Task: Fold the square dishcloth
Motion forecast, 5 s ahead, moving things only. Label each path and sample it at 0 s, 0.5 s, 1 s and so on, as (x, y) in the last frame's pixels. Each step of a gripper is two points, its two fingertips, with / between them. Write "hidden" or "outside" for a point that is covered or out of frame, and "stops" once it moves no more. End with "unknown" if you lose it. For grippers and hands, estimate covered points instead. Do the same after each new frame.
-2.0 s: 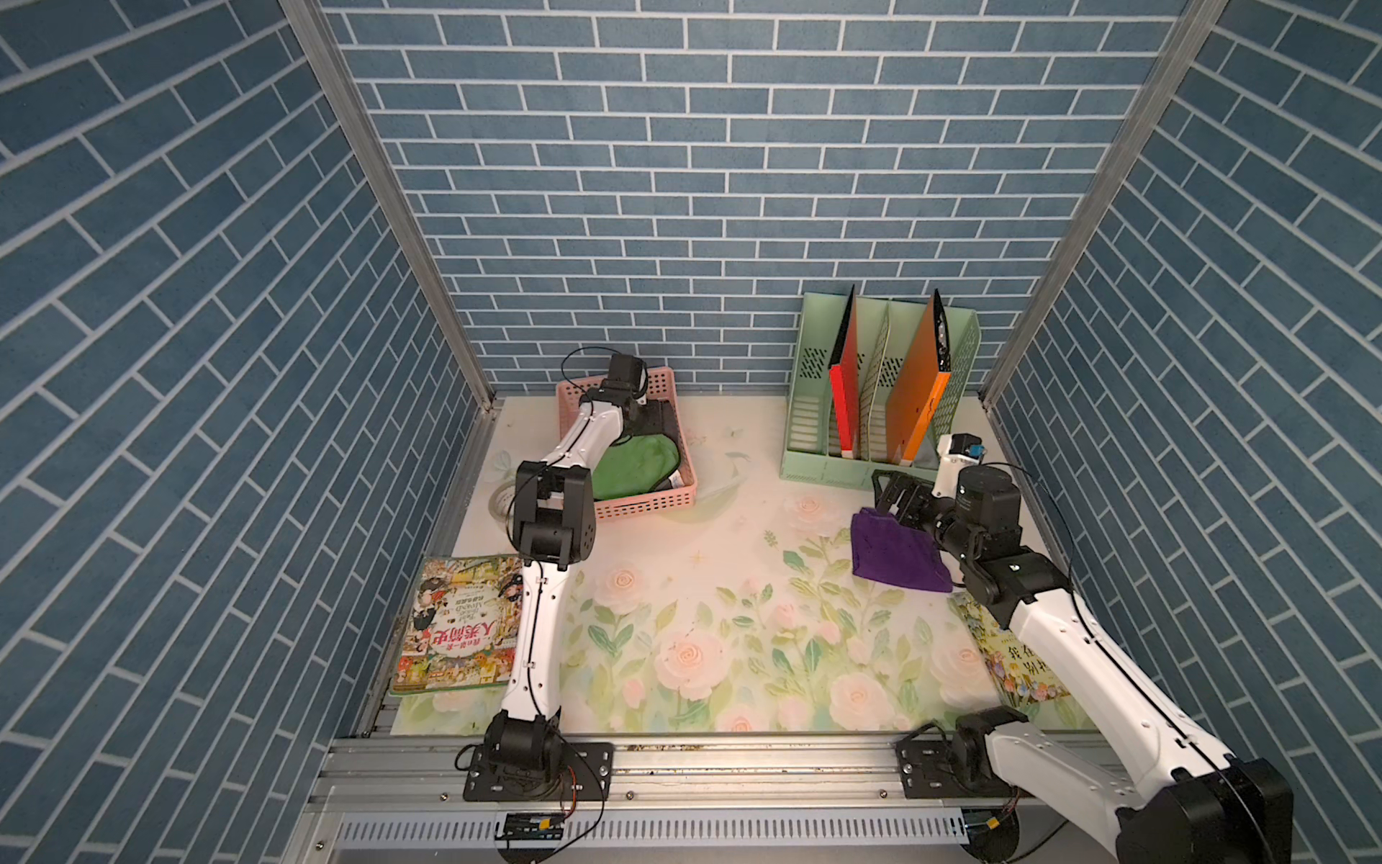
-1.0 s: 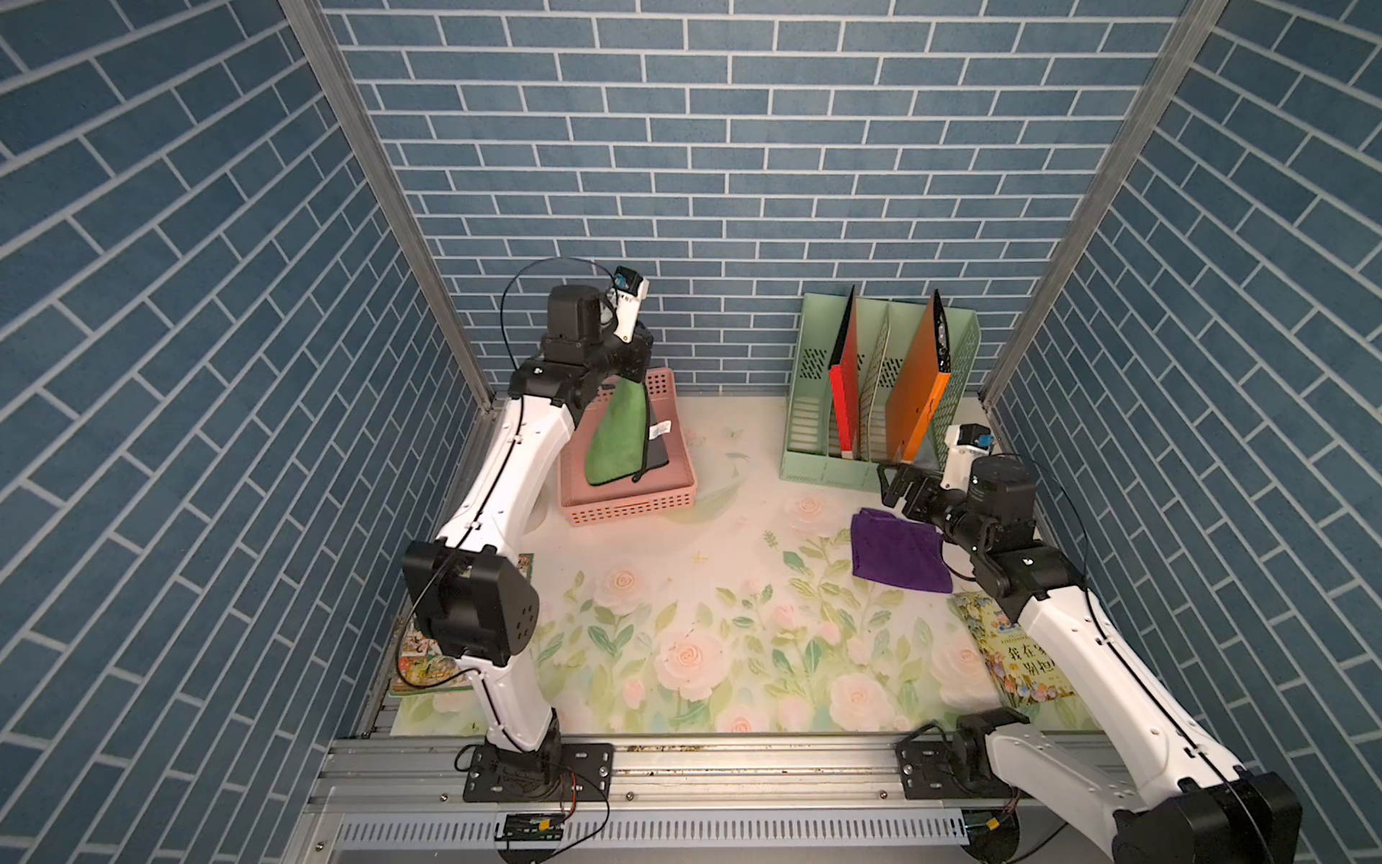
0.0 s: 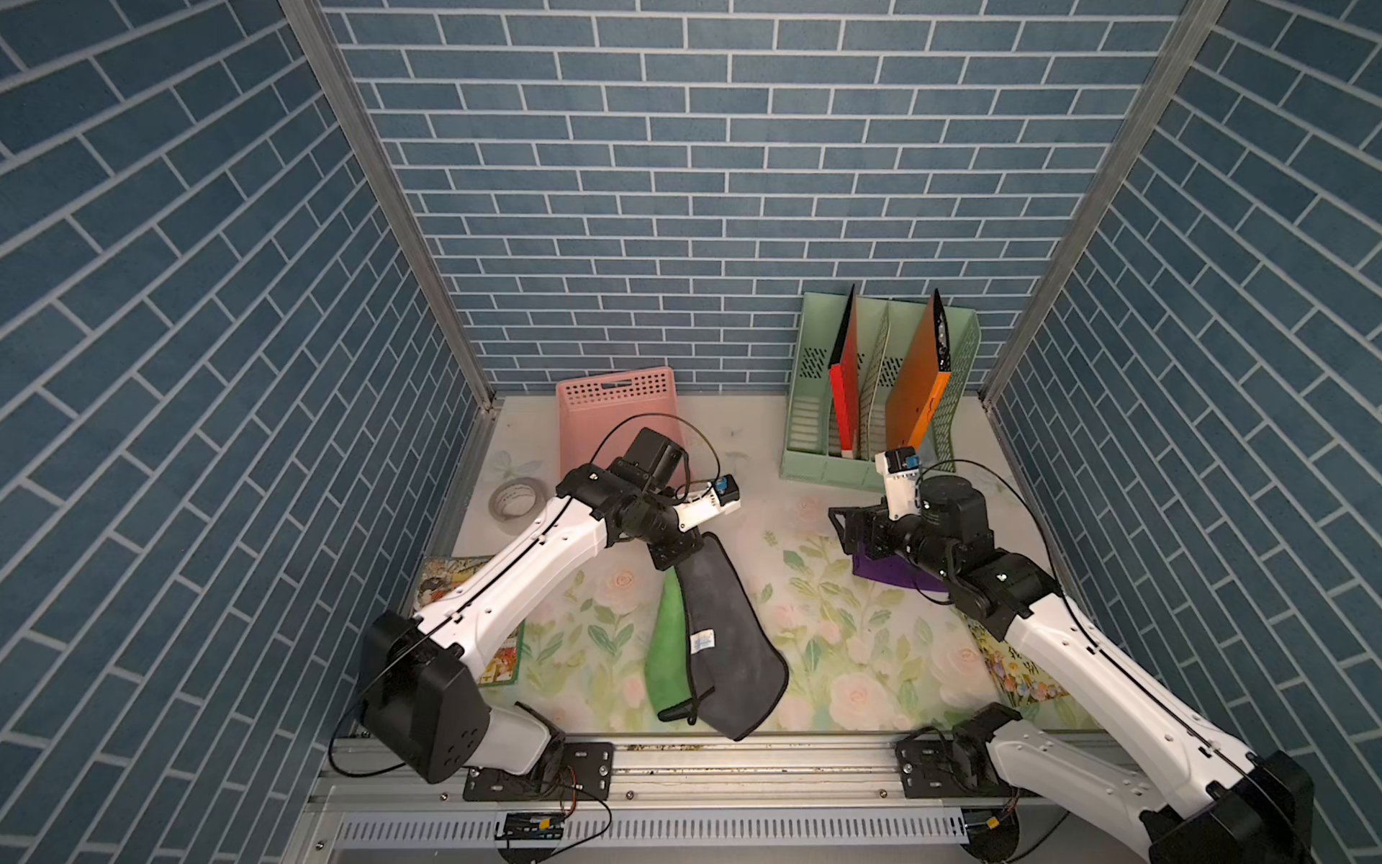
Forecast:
green and grey dishcloth: (713, 644) (678, 605) (681, 603) (688, 593) (706, 594) (724, 628) (723, 609) stops
robot's left gripper: (698, 541)/(699, 544) (636, 525)/(637, 527) (637, 523)/(639, 524) (645, 502)/(646, 504) (635, 559)/(636, 561) (640, 570)/(642, 572) (628, 516)/(644, 532) (609, 508)/(641, 550) (611, 545)/(641, 587) (646, 636)/(654, 674) (650, 652)/(653, 688)
robot's right gripper: (830, 512)/(879, 502) (759, 609)/(797, 587) (734, 592)/(753, 583) (750, 554)/(751, 553) (771, 590)/(771, 590) (828, 555)/(829, 554) (806, 530)/(807, 530) (768, 539)/(818, 518) (736, 636)/(781, 604) (752, 666)/(776, 650) (761, 666)/(792, 643)

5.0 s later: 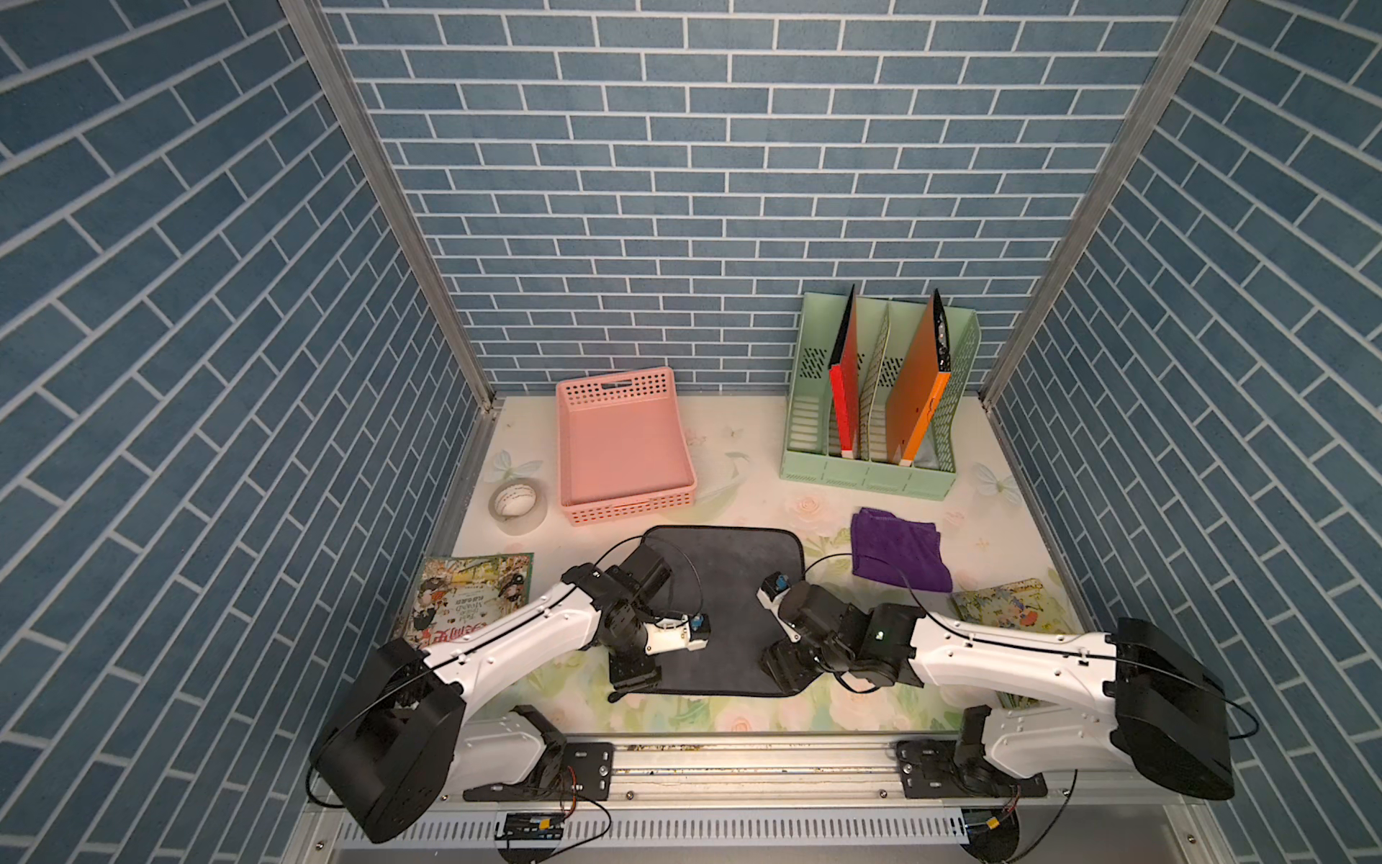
green and grey dishcloth: (719, 611) (719, 611) (719, 611) (719, 611) (719, 611) (720, 607) (723, 598) (722, 597) (719, 590) (717, 580) (715, 577)
robot's left gripper: (650, 652)/(653, 688) (639, 654)/(641, 687) (638, 660)/(639, 682) (637, 656)/(638, 673) (637, 670)/(636, 695) (638, 681)/(637, 691) (639, 653)/(639, 656) (632, 635)/(632, 638) (637, 584)/(637, 586) (642, 551)/(643, 553) (639, 532)/(645, 548)
robot's right gripper: (761, 666)/(792, 643) (764, 654)/(783, 591) (811, 707)/(802, 667) (797, 698)/(794, 684) (794, 691)/(794, 690) (796, 687)/(796, 686) (783, 671)/(783, 669) (799, 649)/(798, 647) (789, 595)/(789, 594) (785, 564)/(785, 563) (782, 567)/(783, 548)

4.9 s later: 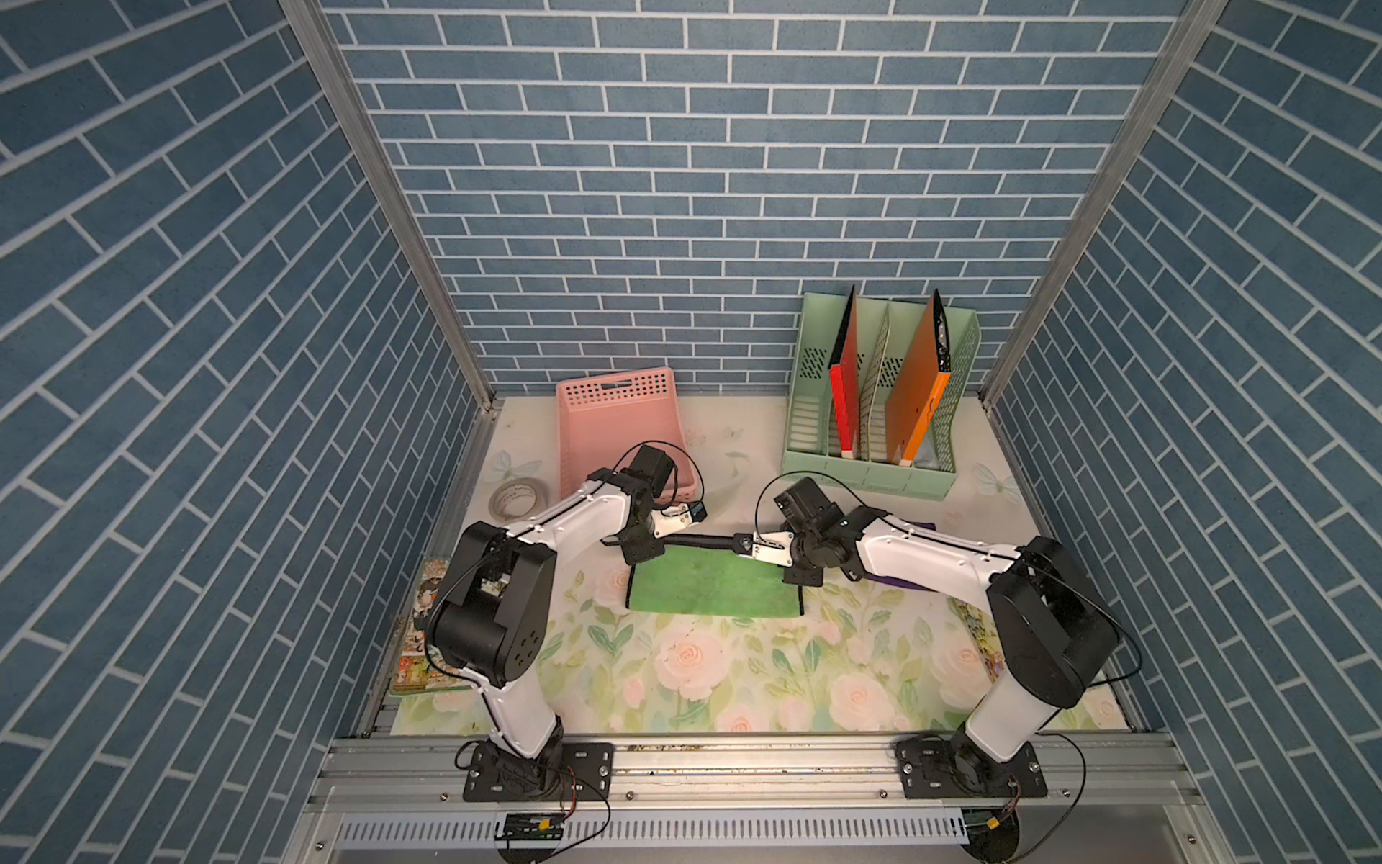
green and grey dishcloth: (715, 577) (715, 577) (715, 577) (716, 577) (734, 586) (755, 592) (768, 582) (774, 577) (782, 580) stops
robot's left gripper: (641, 539)/(644, 550) (629, 513)/(641, 544) (645, 577)/(654, 602) (644, 581)/(653, 606) (654, 564)/(663, 593) (662, 571)/(668, 594) (699, 512)/(706, 533) (706, 501)/(717, 529) (731, 558)/(740, 583) (749, 560)/(756, 585) (760, 575)/(764, 601)
robot's right gripper: (782, 561)/(782, 556) (768, 526)/(791, 480) (757, 506)/(760, 504) (761, 562)/(762, 561) (784, 576)/(785, 576) (801, 599)/(801, 599) (821, 620)/(822, 619) (811, 619)/(811, 619) (815, 610)/(817, 610) (815, 614)/(836, 617) (819, 626)/(831, 628)

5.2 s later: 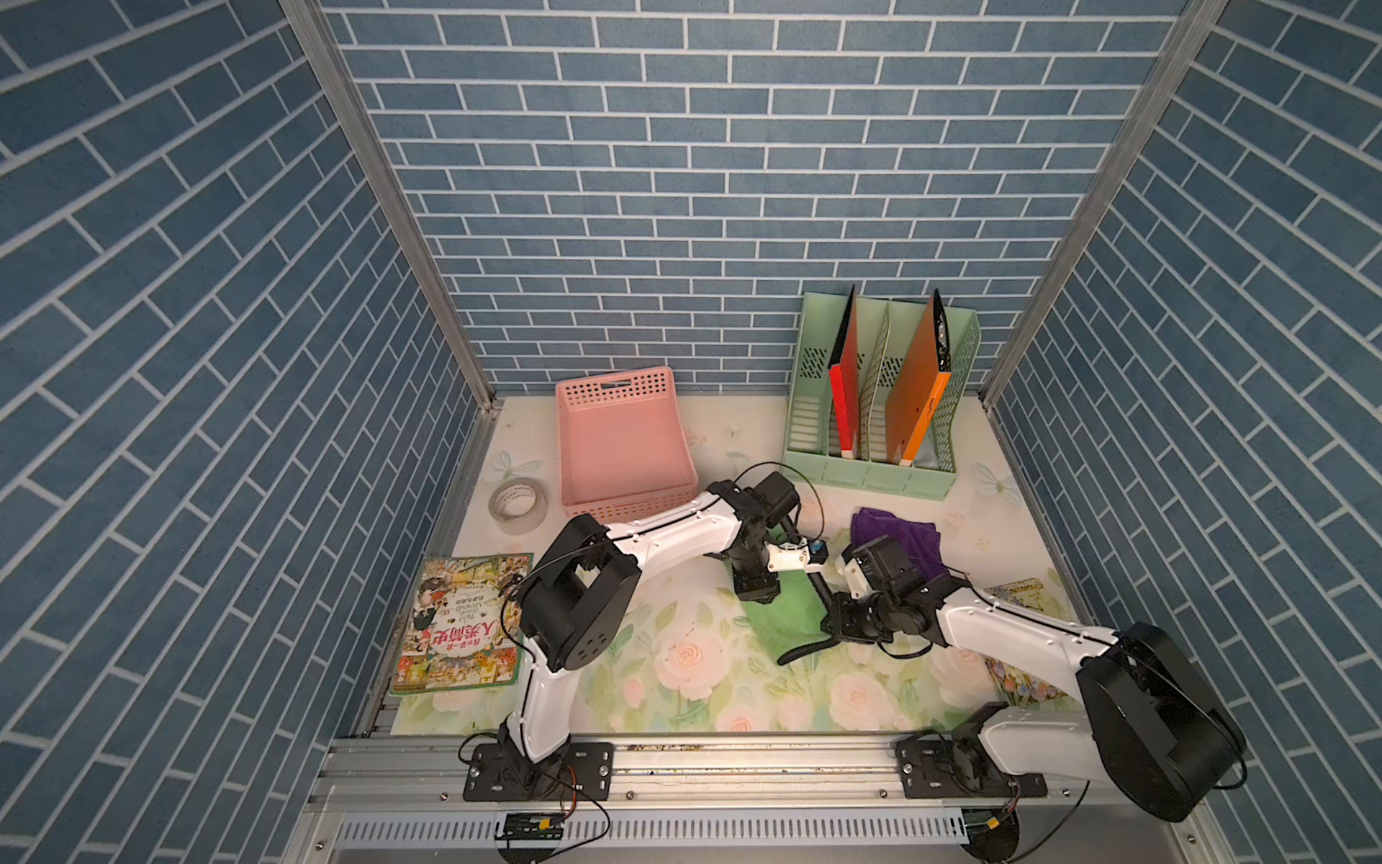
green and grey dishcloth: (788, 588) (788, 590) (771, 581) (767, 574) (769, 572) (769, 572) (769, 572) (769, 572) (769, 572) (764, 571) (753, 570)
robot's left gripper: (764, 578)/(767, 603) (760, 587)/(766, 612) (748, 550)/(758, 570) (733, 583)/(738, 605) (765, 656)/(762, 682) (768, 659)/(765, 684) (742, 675)/(738, 690) (756, 639)/(751, 665) (755, 638)/(751, 668) (761, 641)/(761, 647) (723, 623)/(723, 627)
robot's right gripper: (822, 626)/(830, 628) (806, 610)/(811, 610) (769, 639)/(770, 639) (768, 602)/(776, 603) (811, 576)/(814, 577) (803, 571)/(806, 571) (764, 563)/(767, 563) (760, 565)/(760, 565) (764, 566)/(764, 566) (764, 567)/(765, 567) (782, 536)/(793, 534)

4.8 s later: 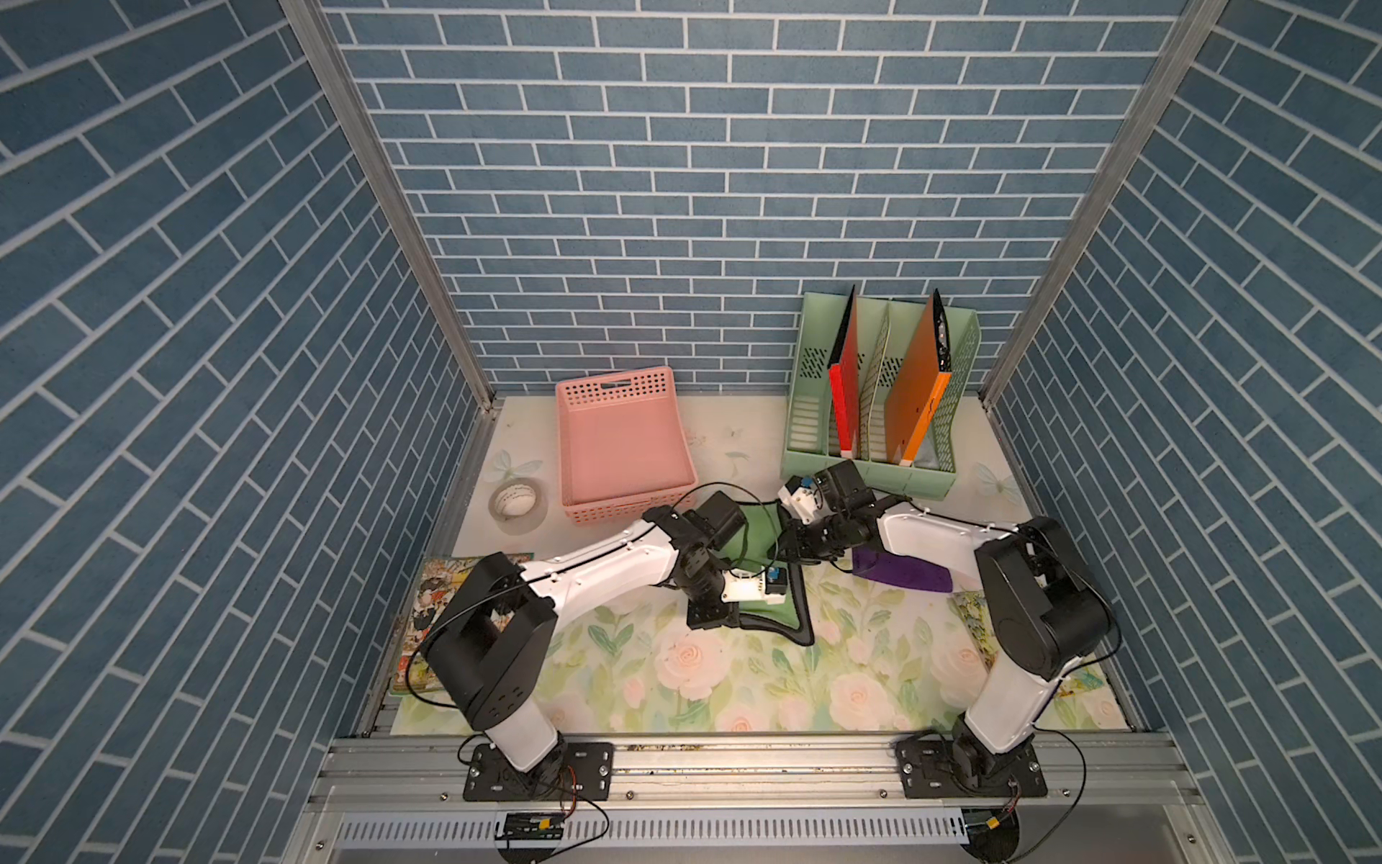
robot's left gripper: (736, 624)/(736, 628) (710, 620)/(710, 623) (715, 607)/(716, 610) (711, 603)/(712, 608) (696, 519)/(705, 551) (670, 503)/(683, 536) (668, 517)/(680, 549) (682, 538)/(692, 569) (717, 534)/(725, 567) (697, 526)/(707, 557) (676, 528)/(687, 559)
robot's right gripper: (769, 555)/(773, 555) (799, 576)/(815, 540) (757, 658)/(763, 612) (755, 619)/(759, 608) (762, 573)/(763, 571) (767, 547)/(768, 546) (760, 532)/(761, 531) (758, 534)/(773, 513) (751, 514)/(751, 513) (730, 518)/(737, 509) (731, 526)/(743, 512)

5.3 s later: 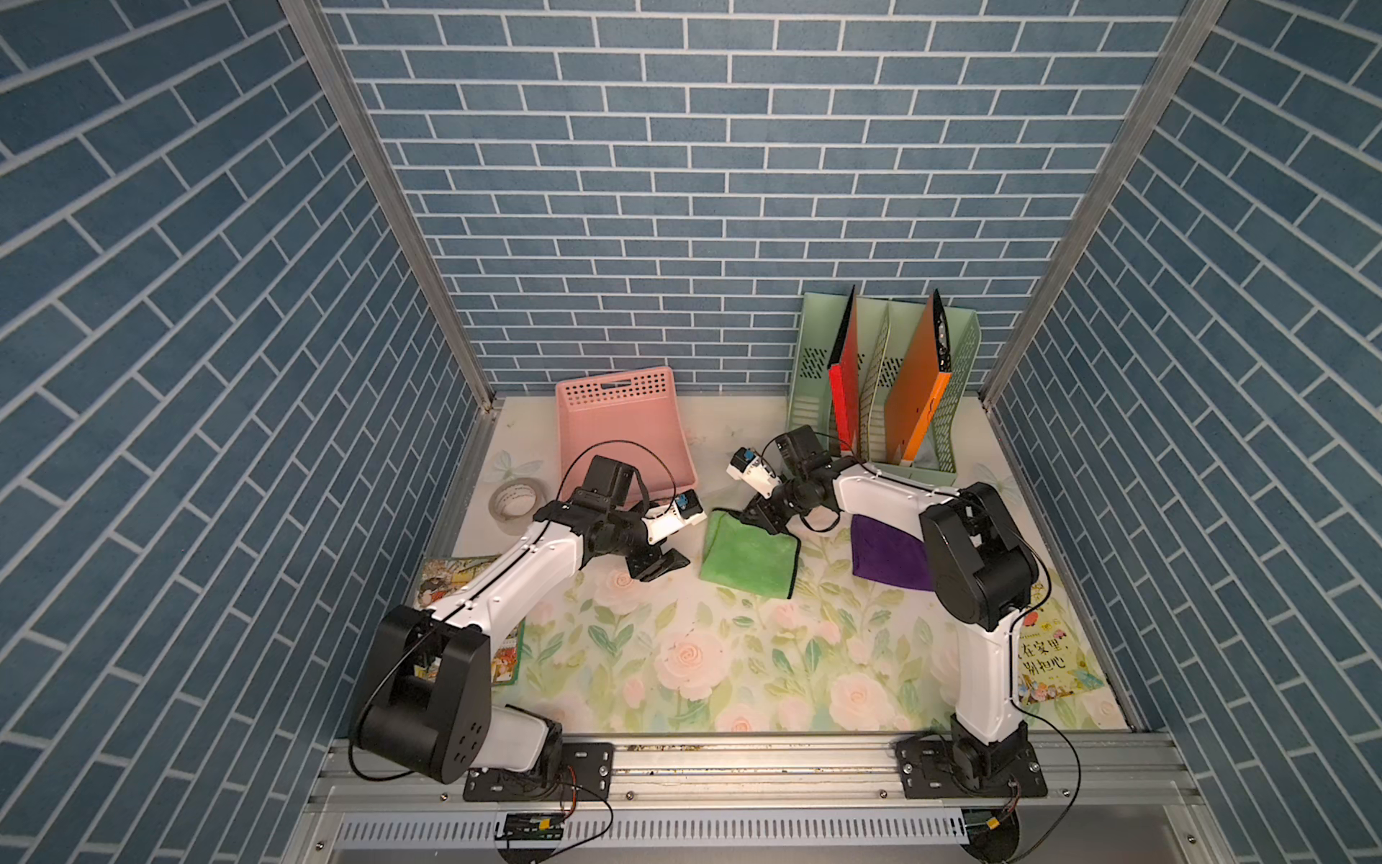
robot's left gripper: (676, 532)/(687, 563) (673, 534)/(684, 565) (671, 535)/(682, 566) (669, 534)/(680, 566) (669, 534)/(681, 565) (707, 534)/(716, 565) (712, 531)/(723, 559) (703, 532)/(716, 557) (700, 534)/(714, 559) (675, 476)/(706, 513) (573, 462)/(622, 471)
robot's right gripper: (739, 521)/(742, 517) (733, 527)/(742, 515) (729, 522)/(737, 510) (732, 519)/(733, 518) (718, 510)/(718, 509) (710, 522)/(721, 509) (750, 468)/(783, 451) (774, 513)/(796, 509) (755, 538)/(766, 538) (760, 490)/(800, 486) (908, 480)/(965, 488)

